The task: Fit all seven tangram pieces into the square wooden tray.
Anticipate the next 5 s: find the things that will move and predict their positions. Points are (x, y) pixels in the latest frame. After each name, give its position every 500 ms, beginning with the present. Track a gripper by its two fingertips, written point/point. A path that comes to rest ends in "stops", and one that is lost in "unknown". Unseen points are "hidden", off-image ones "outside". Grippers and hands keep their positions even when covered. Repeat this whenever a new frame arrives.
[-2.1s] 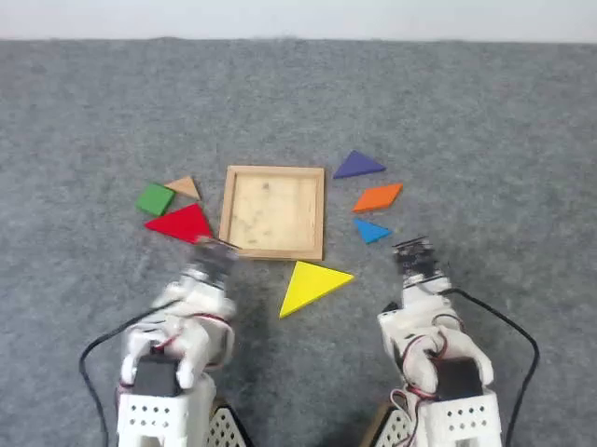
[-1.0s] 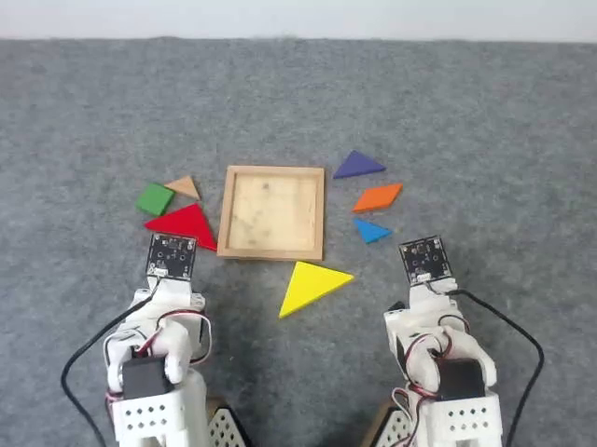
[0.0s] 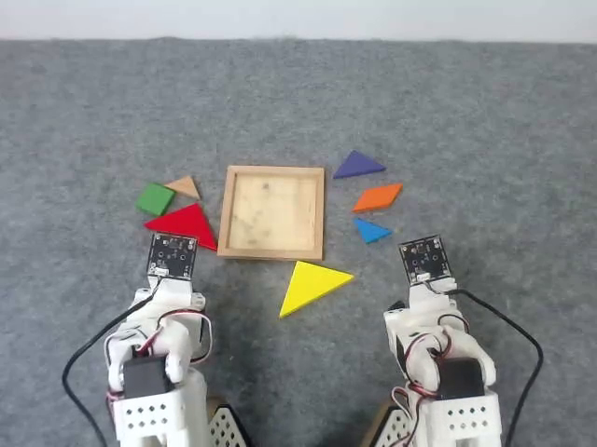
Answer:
large yellow triangle: (311, 285) (311, 285) (311, 285) (311, 285) (311, 285) (311, 285) (311, 285) (311, 285) (311, 285) (311, 286) (324, 288)
right gripper: (396, 302)/(417, 291) (396, 302)/(417, 291) (396, 302)/(417, 291) (396, 302)/(417, 291) (396, 302)/(417, 291) (389, 300)/(411, 290) (356, 294)/(379, 285) (323, 287)/(347, 281) (296, 281)/(322, 278) (291, 279)/(322, 278) (306, 300)/(334, 281)

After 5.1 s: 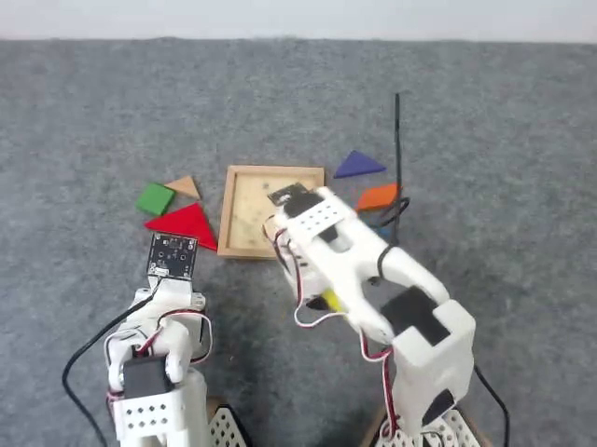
large yellow triangle: (326, 289) (330, 290) (333, 291) (334, 291) (335, 291) (338, 296) (341, 300) stops
right gripper: (310, 305)/(337, 282) (306, 293)/(334, 277) (304, 283)/(332, 273) (305, 281)/(333, 274) (307, 284)/(333, 274) (310, 294)/(334, 279) (313, 303)/(334, 284) (314, 311)/(334, 287) (314, 313)/(334, 288) (317, 311)/(336, 288) (319, 309)/(336, 288)

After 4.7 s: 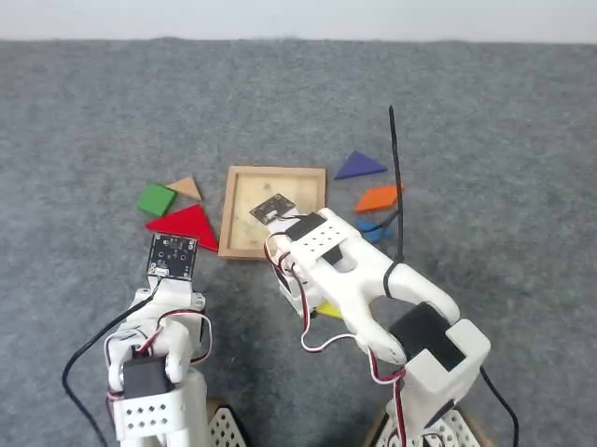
large yellow triangle: (343, 303) (343, 303) (344, 304) (349, 309) (355, 304) hidden hidden hidden (281, 199) (280, 199) (287, 212)
square wooden tray: (273, 213) (273, 213) (273, 213) (273, 213) (273, 213) (273, 213) (273, 213) (273, 213) (273, 213) (274, 214) (281, 228)
right gripper: (318, 310)/(336, 288) (319, 309)/(336, 288) (320, 310)/(337, 289) (324, 314)/(341, 293) (326, 303)/(341, 282) (309, 274)/(318, 249) (292, 244)/(295, 216) (278, 220)/(277, 189) (289, 269)/(291, 242) (294, 284)/(298, 258) (299, 289)/(302, 263)

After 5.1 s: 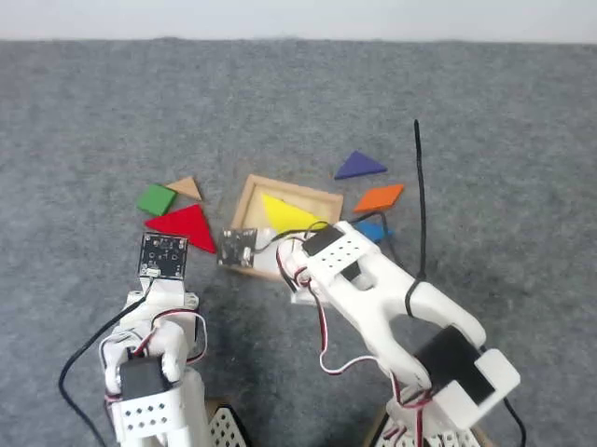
large yellow triangle: (289, 215) (292, 231) (295, 247) (295, 246) (293, 237) stops
square wooden tray: (283, 232) (287, 247) (292, 263) stops
left gripper: (173, 289)/(165, 288) (173, 289)/(165, 288) (173, 289)/(165, 288) (173, 289)/(165, 288) (173, 289)/(165, 288) (166, 289)/(158, 289) (149, 291)/(140, 291) (161, 259)/(139, 269) (192, 205)/(149, 233) (204, 199)/(153, 223) (212, 205)/(156, 221)
right gripper: (300, 290)/(303, 264) (304, 290)/(308, 266) (308, 290)/(313, 268) (304, 277)/(311, 255) (312, 256)/(323, 238) (334, 243)/(350, 230) (340, 244)/(357, 232) (342, 246)/(360, 235) (342, 251)/(359, 239) (340, 254)/(357, 241) (338, 257)/(355, 243)

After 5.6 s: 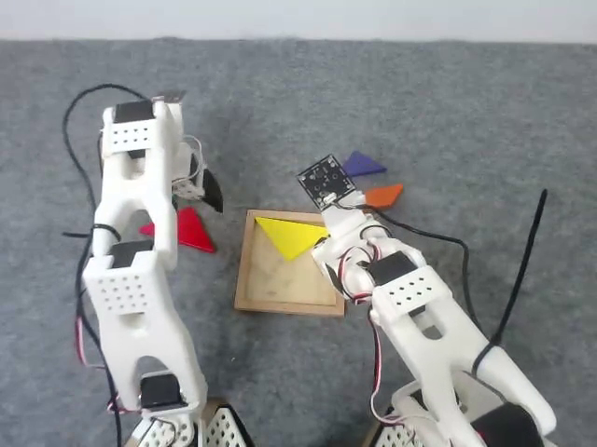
large red triangle: (182, 230) (182, 230) (182, 230) (182, 230) (182, 230) (182, 231) (182, 238) (185, 264) (188, 305) (187, 312) (187, 312)
left gripper: (221, 212)/(160, 218) (217, 216)/(160, 205) (206, 238)/(172, 209) (185, 256)/(151, 223) (172, 276)/(137, 240) (179, 231)/(140, 219) (190, 214)/(145, 210) (190, 243)/(145, 234) (196, 284)/(151, 276) (177, 285)/(137, 280) (146, 332)/(135, 311)

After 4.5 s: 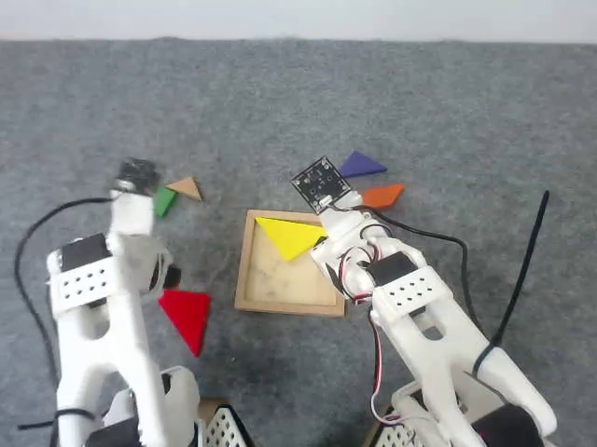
large red triangle: (187, 312) (187, 312) (194, 307) (201, 299) (201, 296) (201, 296) (201, 296) (201, 294) (201, 290) stops
left gripper: (177, 285)/(137, 280) (146, 332)/(135, 311) (177, 329)/(169, 303) (209, 316)/(188, 292) (217, 303)/(191, 281) (201, 307)/(187, 277) (198, 310)/(189, 273) (196, 311)/(192, 269) (199, 305)/(195, 270) (199, 304)/(194, 267) (199, 303)/(193, 264)

